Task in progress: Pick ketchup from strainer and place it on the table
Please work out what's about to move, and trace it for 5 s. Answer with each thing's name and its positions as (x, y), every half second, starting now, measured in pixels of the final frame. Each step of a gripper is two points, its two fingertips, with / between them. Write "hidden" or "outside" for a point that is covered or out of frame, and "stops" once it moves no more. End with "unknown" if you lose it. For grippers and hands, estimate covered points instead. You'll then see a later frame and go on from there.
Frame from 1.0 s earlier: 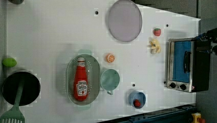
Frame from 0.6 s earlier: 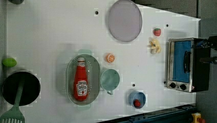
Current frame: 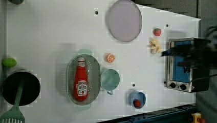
red ketchup bottle: (81, 80) (81, 80) (81, 80) (81, 80) (80, 80) (81, 80) (83, 80) (93, 74) (115, 56) (153, 38) (177, 46)
black robot gripper: (161, 55)/(177, 64) (108, 84)/(113, 85) (81, 92)/(85, 95) (78, 89)/(85, 91) (75, 85)/(84, 86) (73, 83)/(84, 83) (76, 84)/(85, 84) (85, 78)/(92, 80) (106, 59)/(114, 60) (147, 38)/(155, 42) (172, 45)/(180, 50)

